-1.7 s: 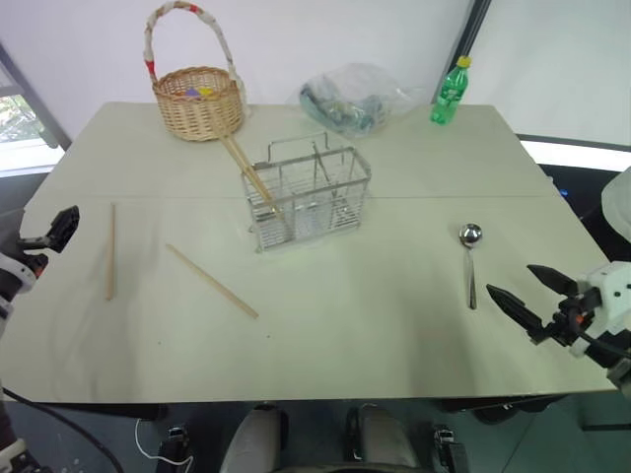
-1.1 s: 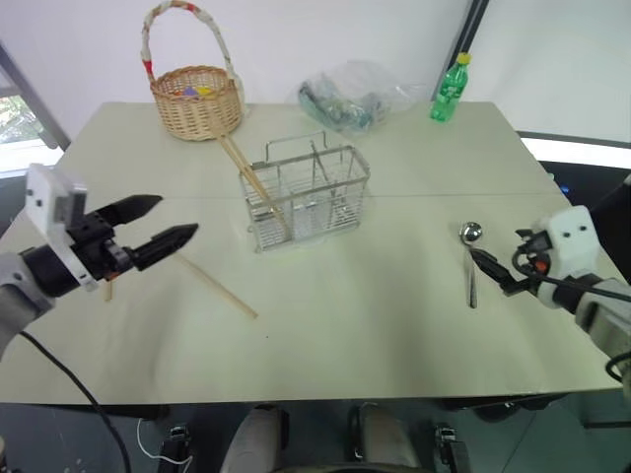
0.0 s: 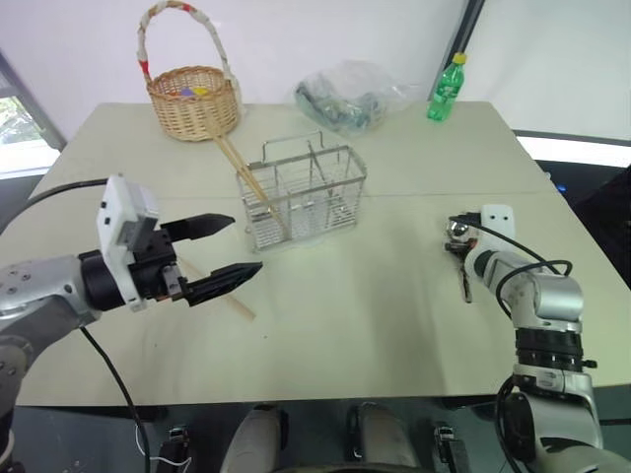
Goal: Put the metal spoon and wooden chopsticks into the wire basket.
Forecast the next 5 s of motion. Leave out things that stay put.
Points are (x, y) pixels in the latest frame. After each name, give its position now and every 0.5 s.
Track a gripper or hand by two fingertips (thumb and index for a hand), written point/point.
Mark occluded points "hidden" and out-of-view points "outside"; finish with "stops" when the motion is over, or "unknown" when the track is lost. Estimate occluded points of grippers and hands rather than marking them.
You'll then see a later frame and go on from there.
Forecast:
metal spoon: (461, 255) (459, 235) (384, 108) (337, 92) (325, 100) (321, 160) (324, 174) (336, 174) stops
wooden chopstick: (107, 253) (105, 254) (102, 256) (97, 259) (96, 259) (94, 261) (98, 257) (107, 251) (109, 250) (117, 247) (124, 168)
left gripper: (262, 264)/(236, 219) (259, 244)/(230, 200) (259, 226)/(227, 184) (254, 217)/(216, 177) (248, 211)/(207, 171) (243, 204)/(203, 165) (165, 182)/(117, 165) (119, 202)/(71, 202) (131, 224)/(82, 226) (120, 235)/(113, 235) (120, 151)/(114, 152)
right gripper: (455, 247)/(471, 245) (453, 226)/(461, 225) (378, 96)/(386, 96) (330, 78)/(338, 78) (318, 86)/(326, 86) (331, 92)/(365, 90) (368, 170)/(390, 130) (367, 268)/(373, 210) (361, 292)/(369, 236) (361, 279)/(376, 227) (368, 276)/(384, 226)

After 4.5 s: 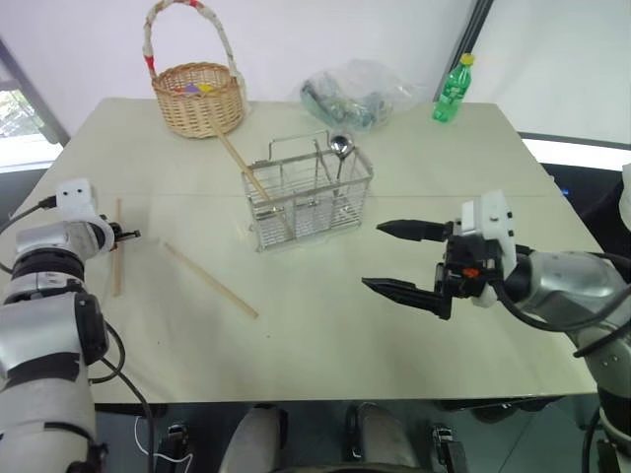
wooden chopstick: (117, 247) (124, 168) (206, 115) (258, 101) (254, 156) (252, 168) (255, 166) (256, 166) (259, 166) stops
wooden chopstick: (211, 280) (211, 280) (211, 280) (211, 280) (211, 280) (211, 280) (211, 280) (211, 280) (209, 278) (155, 168) (195, 84)
left gripper: (120, 235)/(113, 235) (120, 151)/(114, 152) (205, 94)/(200, 94) (262, 62)/(251, 64) (270, 58)/(232, 67) outside (144, 183)/(103, 201) (171, 220)/(140, 237) (191, 250)/(176, 260) (114, 114)/(107, 116) outside
right gripper: (361, 279)/(376, 227) (368, 276)/(384, 226) (369, 272)/(388, 224) (369, 266)/(393, 222) (372, 261)/(396, 218) (373, 256)/(397, 213) (363, 262)/(385, 217) (363, 268)/(383, 223) (364, 270)/(385, 225) (367, 264)/(389, 217) (373, 253)/(397, 208)
human hand: outside outside outside outside outside outside outside outside (587, 173)/(594, 187) (547, 170)/(560, 182) (541, 166)/(558, 181)

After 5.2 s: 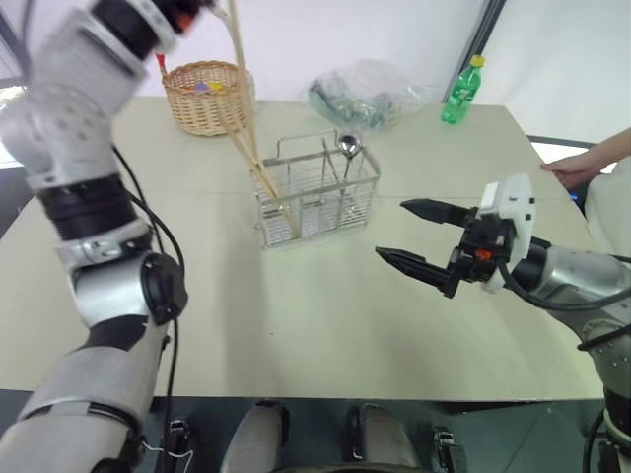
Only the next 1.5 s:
wooden chopstick: (245, 77) (279, 119) (285, 157) (288, 163)
left gripper: outside (281, 38)/(264, 36) (274, 55)/(234, 44) (266, 32)/(216, 11)

